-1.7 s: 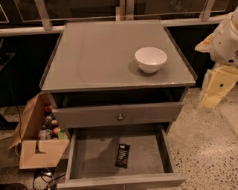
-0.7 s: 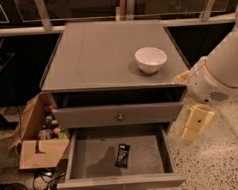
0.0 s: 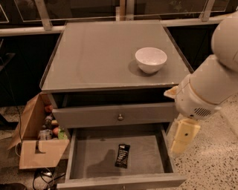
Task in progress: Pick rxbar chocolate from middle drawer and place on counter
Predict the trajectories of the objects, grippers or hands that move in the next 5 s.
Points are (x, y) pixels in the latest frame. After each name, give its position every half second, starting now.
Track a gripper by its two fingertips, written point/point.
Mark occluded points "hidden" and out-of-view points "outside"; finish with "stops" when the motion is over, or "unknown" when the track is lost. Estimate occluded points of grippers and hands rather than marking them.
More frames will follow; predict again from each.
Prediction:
robot gripper: (174, 155)/(164, 94) (168, 160)/(160, 100) (160, 164)/(155, 109) (155, 166)/(151, 117) (150, 165)/(149, 118) (144, 165)/(145, 120) (140, 166)/(143, 124) (137, 167)/(142, 127) (136, 166)/(141, 127) (134, 164)/(140, 126) (132, 164)/(139, 127)

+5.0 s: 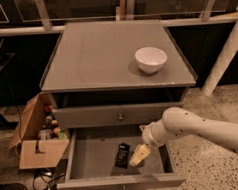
robot gripper: (132, 164)/(139, 127) (130, 165)/(137, 129) (127, 165)/(134, 131) (123, 165)/(131, 132) (120, 166)/(129, 134) (118, 167)/(127, 136) (118, 167)/(126, 136) (116, 170)/(125, 140) (115, 171)/(124, 141) (114, 167)/(122, 144) (114, 163)/(119, 147)

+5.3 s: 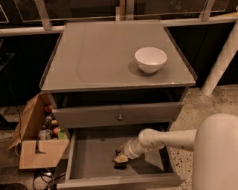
black rxbar chocolate bar: (121, 159) (121, 159) (121, 159) (122, 158) (126, 156) (129, 154) (130, 153) (133, 151) (136, 150) (135, 150) (132, 150)
robot gripper: (114, 161)/(118, 150) (114, 161)/(118, 150) (114, 160)/(118, 150) (116, 159)/(119, 149) (120, 154)/(124, 145) (124, 150)/(128, 143) (127, 146)/(130, 141) (131, 143)/(133, 139) (134, 141)/(136, 137) (133, 141)/(134, 136) (129, 140)/(130, 135)

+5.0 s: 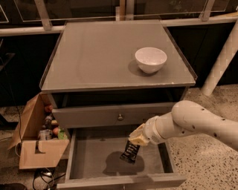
black rxbar chocolate bar: (132, 150) (128, 144) (125, 139) (122, 132) (118, 123) (114, 113) (107, 100) (107, 94) (106, 81) (105, 71) (106, 68)
robot gripper: (129, 140)/(130, 135) (125, 134)/(127, 129) (122, 128)/(124, 123) (118, 122)/(120, 116) (115, 113)/(116, 108) (110, 103)/(111, 98) (104, 88)/(105, 84) (104, 83)/(104, 78) (102, 70)/(103, 65) (101, 60)/(102, 55) (102, 56)/(102, 52)

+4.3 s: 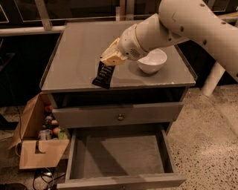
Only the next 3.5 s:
black rxbar chocolate bar: (105, 73) (106, 69) (107, 65) (107, 64) (107, 68) (106, 71) stops
robot gripper: (101, 61)/(102, 56) (101, 57)/(102, 53) (102, 53)/(102, 49) (102, 53)/(102, 49) (101, 58)/(100, 55) (100, 61)/(99, 58) stops

